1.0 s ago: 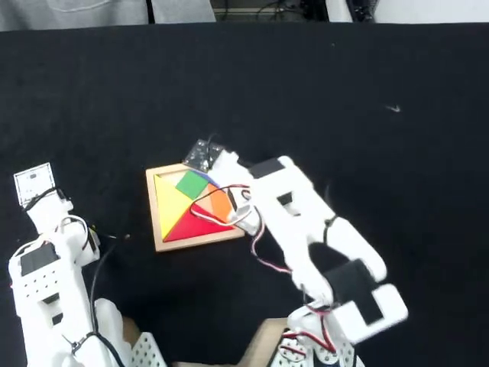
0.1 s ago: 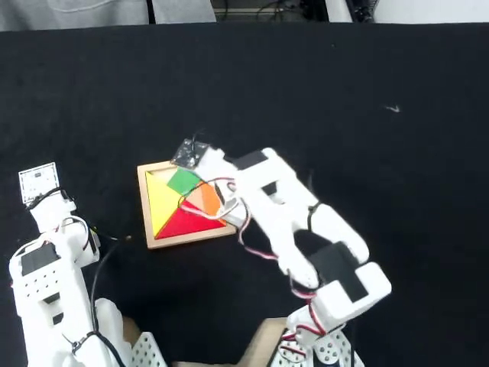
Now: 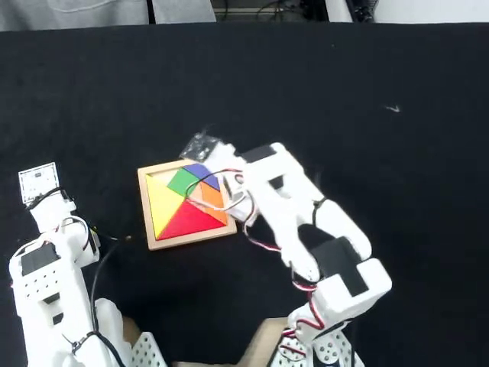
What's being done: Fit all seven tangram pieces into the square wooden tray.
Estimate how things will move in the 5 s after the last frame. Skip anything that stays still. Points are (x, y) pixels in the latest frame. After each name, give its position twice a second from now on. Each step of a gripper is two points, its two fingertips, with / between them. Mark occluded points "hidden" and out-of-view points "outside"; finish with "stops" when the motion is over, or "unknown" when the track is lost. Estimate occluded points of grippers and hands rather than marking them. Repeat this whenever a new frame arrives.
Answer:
small blue triangle: hidden hidden hidden (251, 203) hidden hidden hidden hidden hidden hidden (164, 175)
left gripper: (81, 249)/(90, 246) (81, 249)/(90, 246) (79, 251)/(88, 247) (59, 268)/(68, 263) (39, 288)/(47, 281) (38, 289)/(46, 282) (38, 289)/(46, 282) (41, 287)/(49, 281) (37, 252)/(53, 246) (33, 216)/(57, 212) (28, 180)/(61, 177)
right gripper: (247, 213)/(262, 202) (249, 213)/(261, 204) (249, 212)/(259, 203) (225, 196)/(232, 187) (184, 183)/(185, 171) (165, 182)/(165, 171) (168, 181)/(168, 168) (168, 181)/(168, 168) (224, 182)/(227, 172) (280, 182)/(286, 176) (335, 183)/(345, 180)

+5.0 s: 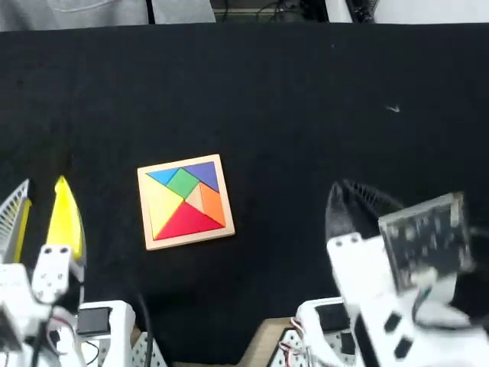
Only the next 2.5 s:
left gripper: (28, 180)/(61, 177) (72, 172)/(98, 170) (100, 189)/(122, 186) (116, 226)/(130, 224) (122, 242)/(132, 240) (122, 242)/(132, 240)
right gripper: (335, 183)/(345, 180) (339, 173)/(347, 171) (324, 193)/(331, 192) (314, 232)/(322, 231) (315, 248)/(322, 246) (315, 248)/(322, 246)

